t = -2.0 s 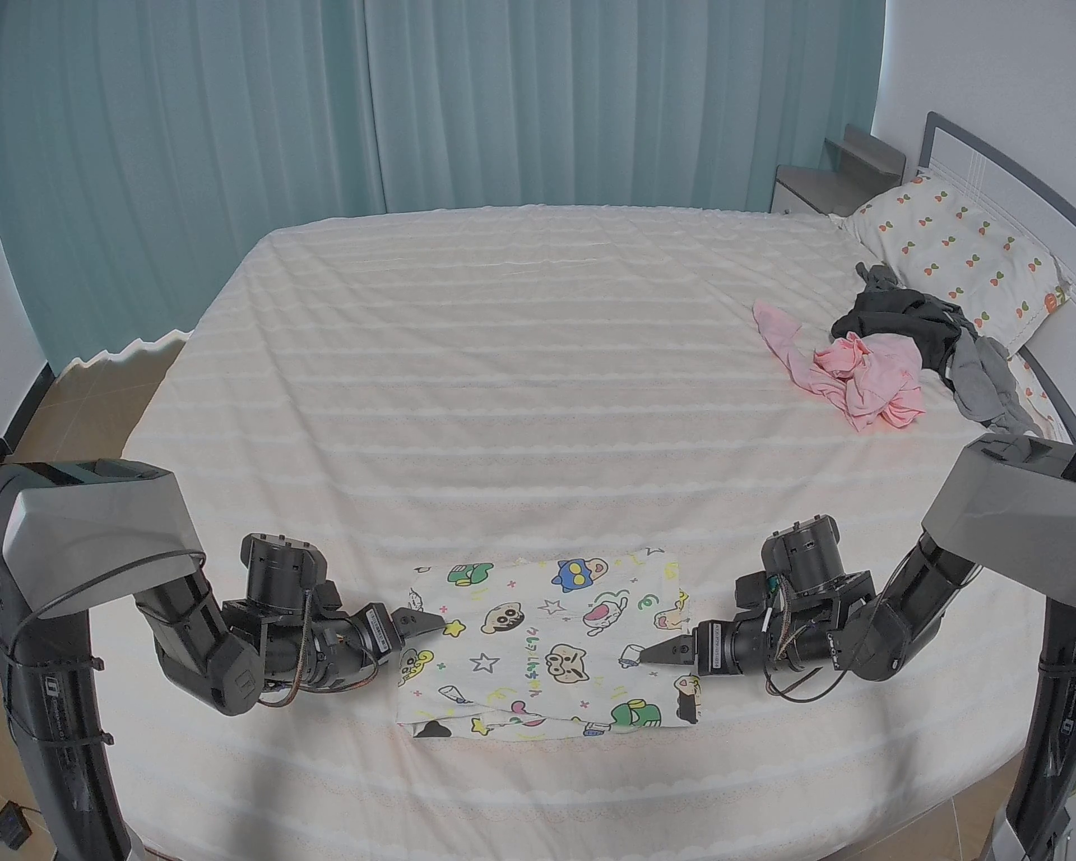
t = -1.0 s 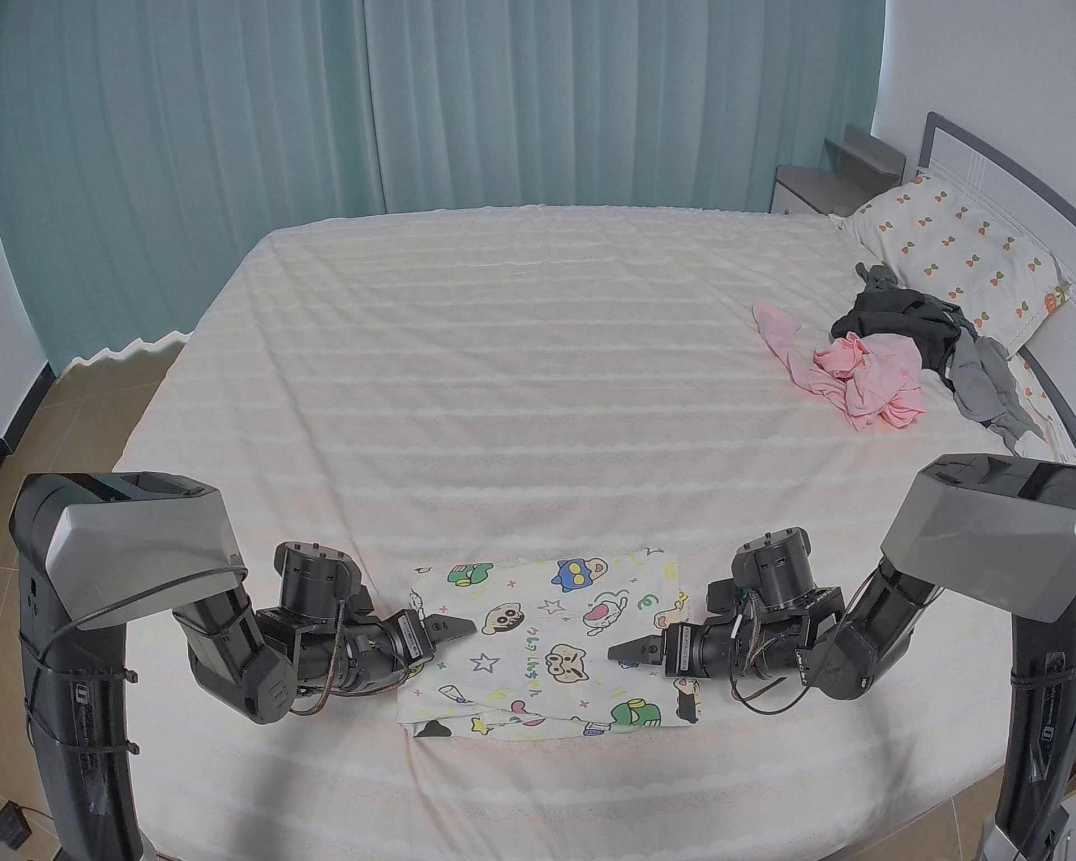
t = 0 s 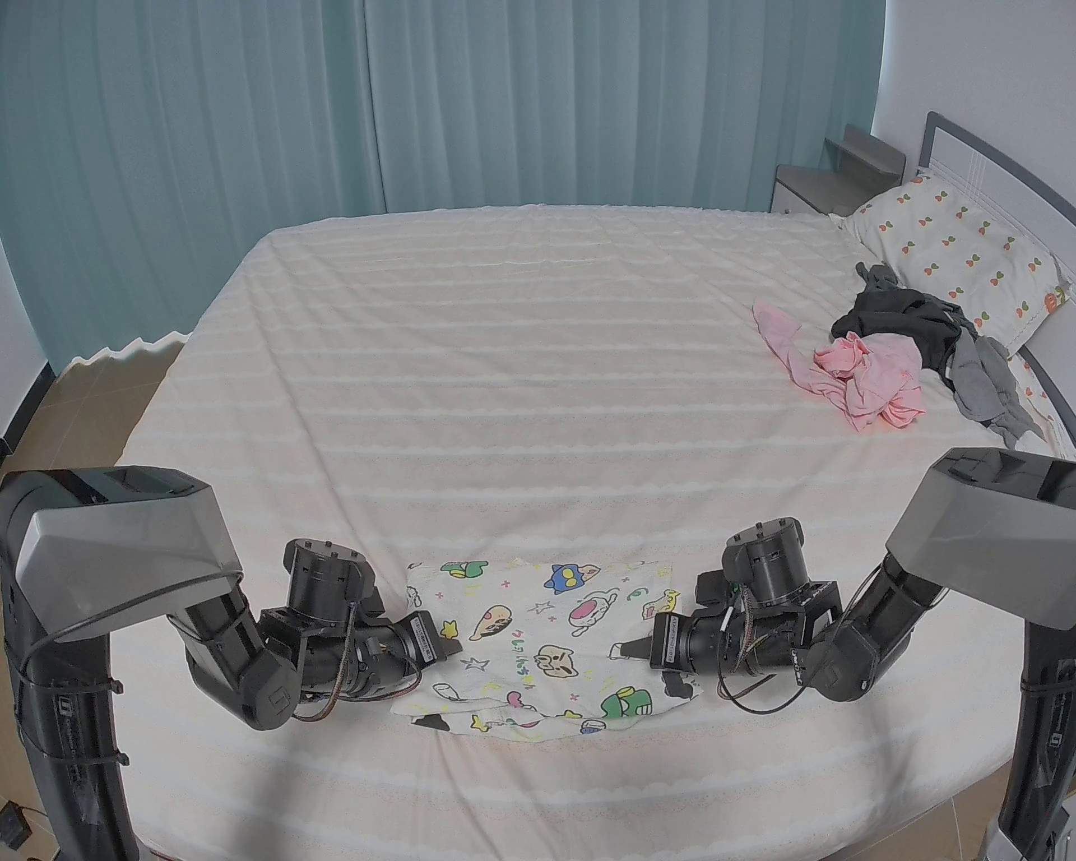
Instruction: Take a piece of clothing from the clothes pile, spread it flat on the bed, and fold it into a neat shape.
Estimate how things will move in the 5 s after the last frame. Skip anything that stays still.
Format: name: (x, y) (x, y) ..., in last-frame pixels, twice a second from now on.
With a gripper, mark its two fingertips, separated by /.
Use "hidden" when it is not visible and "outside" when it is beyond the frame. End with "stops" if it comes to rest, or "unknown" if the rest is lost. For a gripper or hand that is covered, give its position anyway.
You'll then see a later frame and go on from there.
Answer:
white cartoon-print garment: (543, 647) (540, 647) (537, 647) (535, 647) (536, 654) (536, 654) (538, 656) (543, 656) (563, 658) (581, 664) (598, 668)
robot's left gripper: (452, 649)/(458, 646) (450, 631)/(456, 627) (454, 627)/(460, 624) (430, 633)/(440, 629) (397, 655)/(464, 625) (398, 658)/(466, 632) (421, 652)/(441, 644) (434, 646)/(439, 644) (460, 640)/(466, 638) (478, 639)/(484, 636) (499, 646)/(505, 643)
robot's right gripper: (624, 649)/(628, 649) (628, 632)/(633, 633) (630, 637)/(634, 638) (623, 649)/(627, 649) (623, 651)/(627, 652) (624, 654)/(628, 655) (625, 656)/(629, 657) (627, 640)/(631, 640) (644, 634)/(648, 634) (664, 634)/(667, 635) (686, 638)/(690, 638)

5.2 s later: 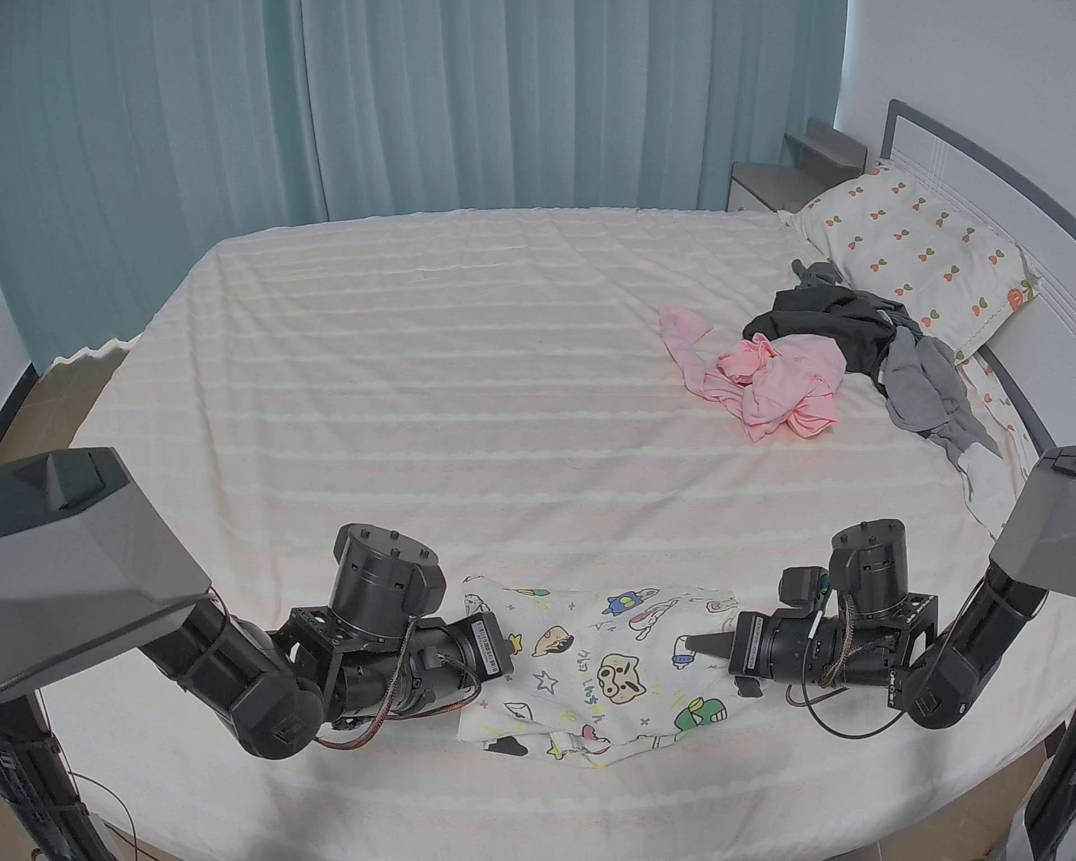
white cartoon-print garment: (604, 669) (588, 693) (581, 703) stops
robot's left gripper: (502, 650)/(509, 647) (483, 682)/(489, 680) (467, 711)/(477, 709) (405, 744)/(486, 726) (359, 740)/(437, 717) (227, 621)/(301, 588) (38, 603)/(90, 575) outside outside/(44, 717) outside/(47, 722) (50, 720)/(124, 756)
robot's right gripper: (689, 642)/(693, 642) (678, 692)/(681, 692) (671, 718)/(682, 718) (672, 735)/(737, 733) (705, 712)/(772, 712) (823, 611)/(888, 609) (991, 606)/(1039, 603) (1059, 685)/outside (1032, 704)/outside (1004, 734)/(1064, 692) (1004, 733)/(1063, 692)

